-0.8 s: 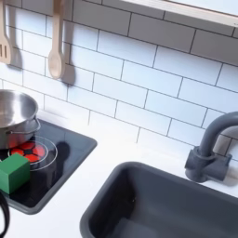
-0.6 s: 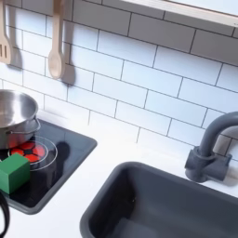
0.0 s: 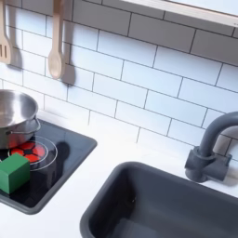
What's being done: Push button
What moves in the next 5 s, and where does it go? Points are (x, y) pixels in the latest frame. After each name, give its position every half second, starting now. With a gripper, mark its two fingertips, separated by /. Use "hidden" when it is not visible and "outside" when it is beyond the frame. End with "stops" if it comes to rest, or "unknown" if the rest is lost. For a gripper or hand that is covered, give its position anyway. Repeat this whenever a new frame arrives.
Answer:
black robot gripper: outside outside outside outside outside outside (4, 91)/(2, 101) (15, 70)/(11, 78) (16, 44)/(13, 51) (17, 23)/(15, 30) (18, 7)/(16, 13)

